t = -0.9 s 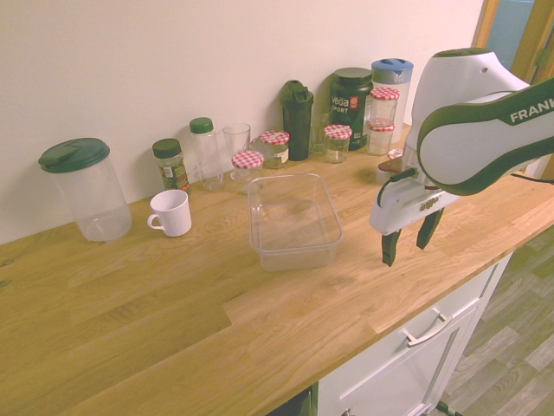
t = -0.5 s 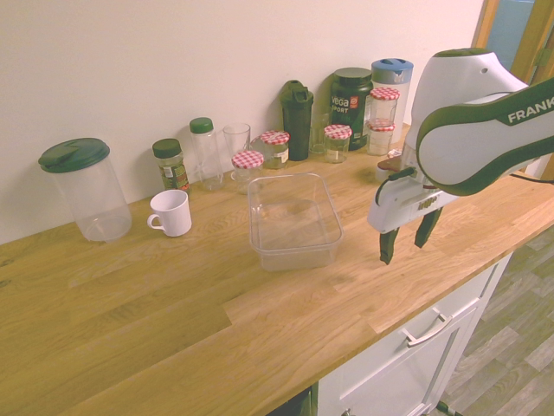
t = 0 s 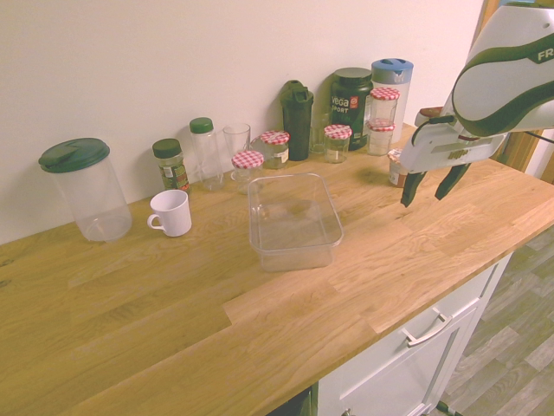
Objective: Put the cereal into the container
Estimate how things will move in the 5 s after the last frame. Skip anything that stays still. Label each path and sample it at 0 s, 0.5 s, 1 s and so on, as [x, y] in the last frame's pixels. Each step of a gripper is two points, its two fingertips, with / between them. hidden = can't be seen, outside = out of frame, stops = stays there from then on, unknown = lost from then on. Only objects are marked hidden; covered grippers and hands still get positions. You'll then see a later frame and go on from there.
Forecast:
small cereal cup: [403, 168] [403, 168] [403, 168] [403, 168] [401, 168] [400, 163] [398, 156] [367, 159] [325, 184] [307, 209] [299, 224]
robot gripper: [405, 205]/[438, 198] [406, 194]/[437, 188] [398, 184]/[429, 176] [391, 176]/[421, 167] [388, 174]/[417, 164] [386, 169]/[415, 160] [384, 162]/[413, 153] [352, 167]/[383, 155] [310, 192]/[341, 177] [293, 218]/[323, 201] [283, 235]/[313, 216]

